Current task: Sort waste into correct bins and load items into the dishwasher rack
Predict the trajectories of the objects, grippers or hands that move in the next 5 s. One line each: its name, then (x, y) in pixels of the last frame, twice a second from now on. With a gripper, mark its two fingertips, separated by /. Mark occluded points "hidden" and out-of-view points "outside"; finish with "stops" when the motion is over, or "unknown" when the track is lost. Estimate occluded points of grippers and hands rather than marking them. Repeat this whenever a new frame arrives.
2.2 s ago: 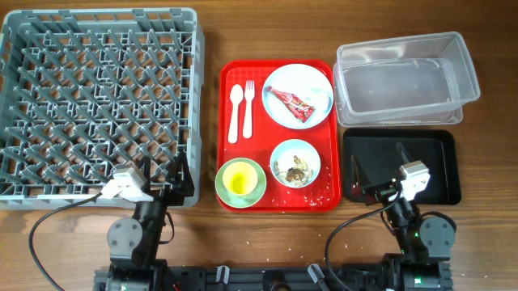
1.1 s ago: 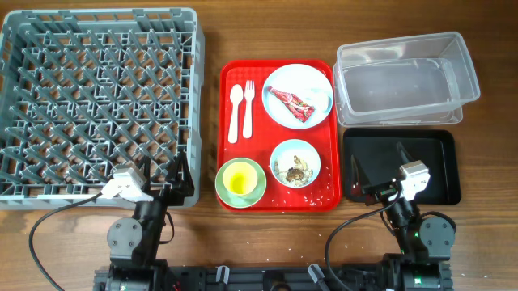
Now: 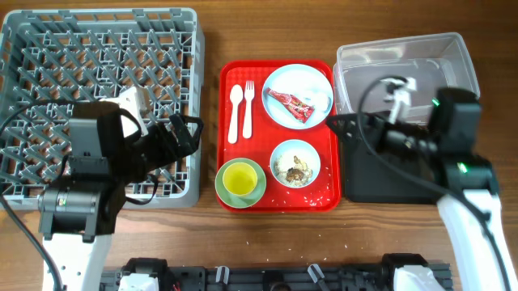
red wrapper: (291, 103) (291, 103) (354, 53) (376, 80) (379, 89) stops
crumpled white napkin: (314, 99) hidden (314, 99) hidden hidden hidden (374, 78) stops
light blue bowl: (295, 163) (295, 163) (295, 163) (295, 163) (295, 163) (295, 163) (299, 163) (337, 161) (374, 152) (373, 138) (378, 139)
rice and food scraps: (295, 171) (295, 171) (295, 171) (295, 171) (295, 171) (295, 171) (299, 170) (341, 169) (384, 171) (380, 170) (380, 168)
robot's right gripper: (325, 120)/(348, 118) (282, 107)/(300, 102) (335, 65)/(335, 65) (302, 80)/(324, 73) (309, 101)/(310, 100) (324, 88)/(358, 89) (267, 162)/(275, 164) (313, 144)/(314, 143) (367, 149)/(367, 149) (379, 138)/(379, 138) (376, 142)/(376, 142)

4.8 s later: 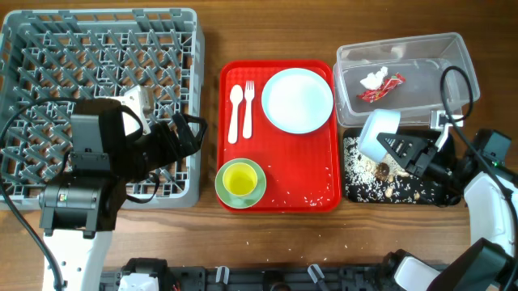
light blue bowl: (379, 135) (376, 145) (346, 149) (313, 171) hidden hidden (313, 171) stops
yellow cup: (240, 179) (240, 179) (240, 179) (240, 179) (243, 182) (254, 163) (272, 128) (257, 121) (233, 120) (196, 138) (159, 179)
robot's left gripper: (170, 138)/(205, 124) (170, 138)/(205, 124) (170, 138)/(205, 124) (170, 139)/(205, 124) (170, 138)/(205, 124) (179, 134)/(211, 121) (251, 135)/(248, 145) (257, 134)/(255, 147) (256, 131)/(256, 140) (186, 154)/(201, 141) (145, 179)/(168, 163)
robot's right gripper: (379, 136)/(379, 136) (375, 143)/(375, 143) (346, 149)/(347, 149) (279, 172)/(301, 165) (251, 185)/(262, 184) (293, 126)/(293, 126) (282, 113)/(282, 113) (281, 118)/(281, 118) (265, 124)/(264, 112) (282, 135)/(312, 136) (284, 137)/(314, 136)

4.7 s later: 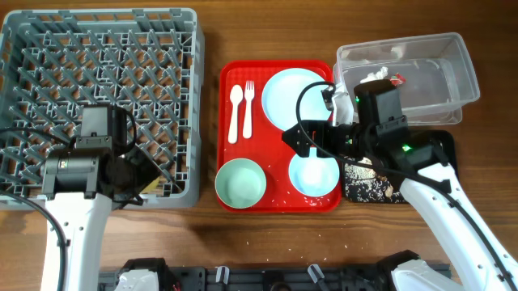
yellow cup: (154, 179) (164, 178) stops
robot's left gripper: (133, 190)/(152, 174) (146, 186)/(182, 160) (119, 151)/(166, 136) (113, 157)/(161, 144) (113, 158)/(161, 144) (113, 158)/(161, 144) (210, 126)/(249, 126) (225, 107)/(242, 106) (216, 97)/(218, 97) (223, 103)/(240, 95) (232, 120)/(235, 100)
robot's right gripper: (283, 137)/(314, 136) (284, 137)/(315, 136) (272, 160)/(312, 148) (289, 131)/(334, 121) (380, 154)/(427, 153) (375, 148)/(420, 146) stops

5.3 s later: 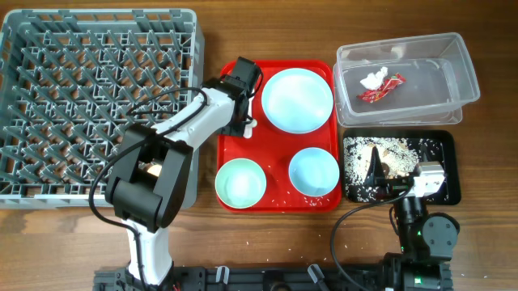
white plastic spoon: (229, 113) (231, 115) hidden (185, 85) (186, 97) stops
white plastic fork: (248, 108) (251, 109) (255, 112) (255, 112) (255, 112) (243, 116) (219, 113) (194, 109) (177, 106) stops
robot's left gripper: (233, 128)/(235, 114) (241, 119)/(241, 118) (229, 112)/(229, 112) (168, 108)/(179, 110) (244, 113)/(264, 110) (248, 113)/(249, 113) (190, 101)/(190, 101) (154, 105)/(181, 104) (244, 181)/(261, 182) (257, 194)/(269, 195) (214, 183)/(224, 181)

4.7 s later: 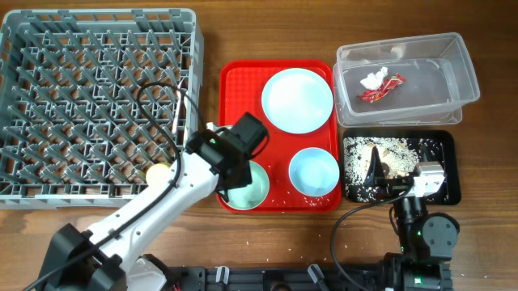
light blue bowl: (313, 171) (313, 171) (313, 171) (313, 171) (313, 171) (313, 171) (259, 152) (156, 116) (106, 95) hidden hidden
light green bowl: (244, 185) (246, 177) (173, 120) (139, 94) hidden (169, 112) (169, 112) (169, 112) (169, 112) (169, 112) hidden
robot's left gripper: (221, 180)/(235, 178) (222, 186)/(223, 186) (143, 99)/(143, 99) (132, 93)/(132, 93) (144, 109)/(156, 112) (233, 107)/(263, 107) (288, 177)/(291, 177) (129, 114)/(129, 114) (98, 102)/(98, 102) (104, 115)/(123, 116) (172, 98)/(209, 87)

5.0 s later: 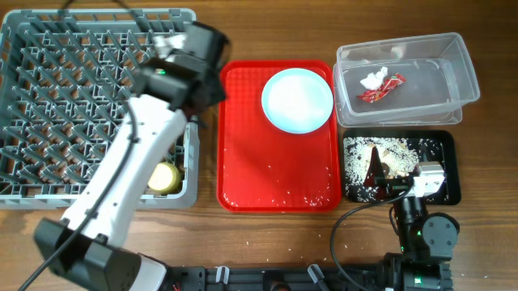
light blue plate: (297, 100) (277, 102) (244, 86) (68, 87) (83, 89) hidden (99, 81) stops
robot's left gripper: (172, 98)/(209, 87) (263, 118)/(277, 114) (200, 90)/(200, 90) (49, 106)/(49, 106) (58, 83)/(58, 83) (63, 72)/(68, 75) (18, 34)/(72, 23) (198, 139)/(250, 157) (156, 141)/(196, 148) (143, 154)/(184, 154) (143, 154)/(184, 154)

